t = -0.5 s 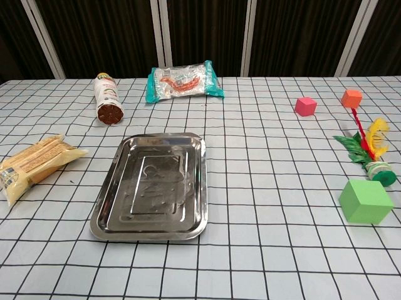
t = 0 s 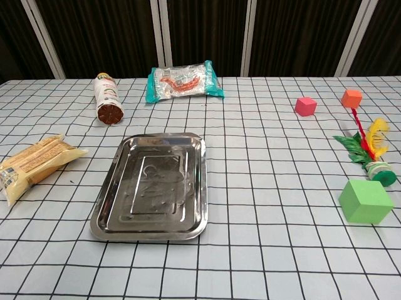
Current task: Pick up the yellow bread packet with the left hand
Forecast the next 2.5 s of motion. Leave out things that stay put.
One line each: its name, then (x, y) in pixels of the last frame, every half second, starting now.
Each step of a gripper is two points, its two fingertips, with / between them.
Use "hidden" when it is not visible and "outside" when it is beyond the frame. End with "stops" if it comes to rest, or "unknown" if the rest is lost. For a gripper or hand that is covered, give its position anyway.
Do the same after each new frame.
yellow bread packet: (38, 164) (38, 164) (38, 164) (36, 167) (34, 157) (103, 133)
left gripper: outside (39, 131)/(0, 184) (42, 136)/(6, 198) (36, 152)/(4, 185) (17, 147)/(4, 176) (90, 124)/(80, 149)

